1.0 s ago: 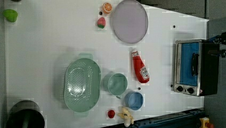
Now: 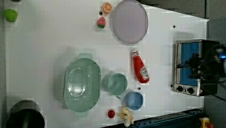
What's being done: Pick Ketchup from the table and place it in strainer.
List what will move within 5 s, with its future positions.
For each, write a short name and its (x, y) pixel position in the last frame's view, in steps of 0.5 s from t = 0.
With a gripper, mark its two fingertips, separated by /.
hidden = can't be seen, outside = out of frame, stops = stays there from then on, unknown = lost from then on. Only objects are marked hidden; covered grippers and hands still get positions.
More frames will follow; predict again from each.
red ketchup bottle: (141, 68) (141, 68) (141, 68) (140, 67) (142, 66) (147, 66) (170, 65) (157, 66) (120, 75) (94, 81) (79, 85)
black robot gripper: (177, 66)/(189, 76) (159, 67)/(172, 71) (145, 70)/(158, 70) (137, 72)/(148, 72) (136, 72)/(146, 72) (142, 73)/(153, 73) (163, 73)/(175, 74) (150, 76)/(162, 79) (112, 86)/(125, 88) (86, 90)/(99, 92) (80, 90)/(94, 91)

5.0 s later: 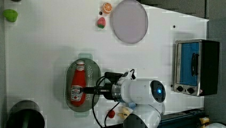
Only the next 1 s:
black robot gripper: (80, 90)/(94, 91) (99, 69)/(115, 72) (154, 47)/(166, 58)

